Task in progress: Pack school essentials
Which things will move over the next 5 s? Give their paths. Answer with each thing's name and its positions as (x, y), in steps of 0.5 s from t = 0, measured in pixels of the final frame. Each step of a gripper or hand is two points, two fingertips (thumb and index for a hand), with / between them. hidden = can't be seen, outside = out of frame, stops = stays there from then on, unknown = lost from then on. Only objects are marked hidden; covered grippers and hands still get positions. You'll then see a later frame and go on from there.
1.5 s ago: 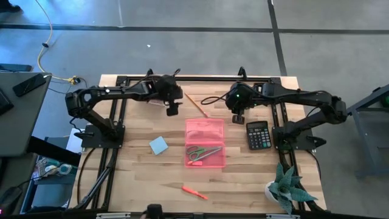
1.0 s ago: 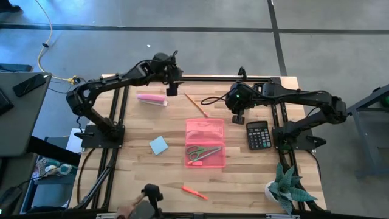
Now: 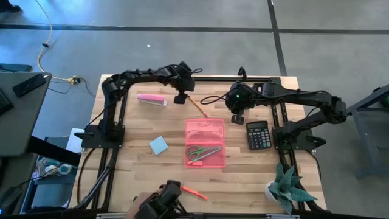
hand on the left: (164, 198)/(160, 190) (163, 201)/(159, 193) (162, 203)/(158, 195) (161, 206)/(157, 199) (162, 210)/(157, 202) (162, 213)/(157, 205) (162, 215)/(156, 208) outside outside outside outside
robot's left gripper: (191, 90)/(189, 97) (189, 94)/(188, 101) (186, 98)/(185, 102) (183, 101)/(183, 103) (184, 103)/(183, 103) (183, 101)/(183, 101) (183, 101)/(183, 101) (180, 107)/(180, 107) (179, 112)/(179, 113) (175, 104)/(175, 105) (178, 106)/(178, 106)
robot's right gripper: (229, 109)/(229, 105) (229, 109)/(229, 105) (229, 109)/(229, 105) (229, 109)/(229, 105) (229, 109)/(229, 105) (229, 109)/(229, 105) (229, 109)/(229, 105) (229, 109)/(229, 105) (228, 108)/(229, 104) (226, 99)/(227, 93) (217, 97)/(218, 91)

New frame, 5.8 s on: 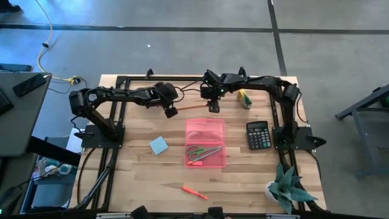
orange pencil: (191, 107) (191, 107) (191, 107) (193, 108) (201, 114) (208, 120) (214, 127) (210, 141) (206, 154) (205, 157) (204, 157)
robot's left gripper: (172, 100)/(172, 100) (167, 102)/(167, 102) stops
robot's right gripper: (206, 106)/(206, 100) (206, 108)/(206, 103) (207, 108)/(207, 105) (208, 106)/(208, 105) (213, 100)/(214, 100) (223, 106)/(223, 106) (228, 133)/(228, 132) (222, 144)/(222, 144) (222, 148)/(222, 147) stops

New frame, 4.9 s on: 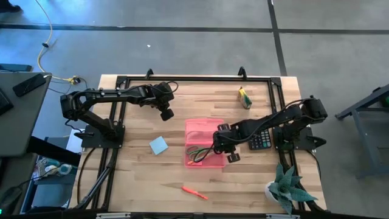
robot's left gripper: (168, 104)/(168, 104) (168, 104)/(168, 104) (166, 105)/(169, 109) (181, 115)/(182, 122) (191, 141)/(189, 149) (191, 161)/(188, 169) (190, 176)/(187, 184) (189, 185)/(186, 193) (187, 186)/(185, 194) (187, 185)/(186, 191) (187, 186)/(186, 189)
robot's right gripper: (222, 149)/(221, 146) (223, 143)/(222, 138) (230, 122)/(230, 118) (237, 112)/(238, 107) (235, 109)/(236, 104) (235, 108)/(236, 104) (236, 109)/(238, 105) stops

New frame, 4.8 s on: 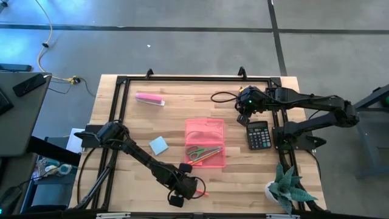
red-orange pen: (195, 190) (194, 189) (204, 168) (205, 152) stops
robot's left gripper: (187, 186)/(186, 189) (188, 185)/(188, 187) (198, 167)/(198, 170) (198, 149)/(198, 152) (198, 148)/(198, 154) (196, 146)/(196, 152) (187, 147)/(188, 153) (176, 144)/(177, 149) (170, 138)/(171, 143) (169, 133)/(170, 138) (160, 130)/(163, 134)
robot's right gripper: (237, 110)/(239, 106) (238, 110)/(240, 107) (238, 111)/(240, 107) (239, 111)/(241, 107) (239, 111)/(241, 107) (239, 114)/(241, 110) (238, 121)/(239, 117) stops

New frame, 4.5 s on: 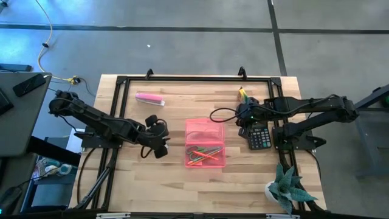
blue sticky note pad: (159, 145) (159, 145) (159, 145) (159, 145) (159, 145) (160, 145) (161, 145) (164, 146) (168, 146) (181, 149) (191, 153)
robot's left gripper: (169, 133)/(170, 138) (160, 130)/(163, 134) (153, 135)/(161, 144) (153, 138)/(162, 150) (154, 141)/(162, 152) (154, 140)/(162, 151) (154, 140)/(162, 150) (158, 141)/(165, 152) (166, 141)/(171, 153) (179, 141)/(182, 155) (193, 147)/(195, 162)

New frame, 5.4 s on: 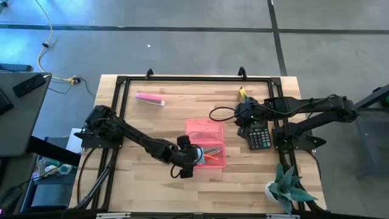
robot's left gripper: (195, 149)/(197, 163) (193, 147)/(196, 162) (193, 144)/(196, 161) (192, 138)/(193, 155) (189, 122)/(192, 139) (191, 124)/(192, 142) (190, 111)/(194, 128) (187, 103)/(193, 118) stops
robot's right gripper: (234, 121)/(235, 117) (234, 121)/(235, 117) (234, 121)/(235, 117) (234, 121)/(235, 117) (234, 121)/(235, 117) (233, 121)/(235, 117) (223, 110)/(225, 106) (231, 84)/(235, 81) (237, 84)/(244, 81) (240, 93)/(247, 90) (241, 99)/(248, 95)

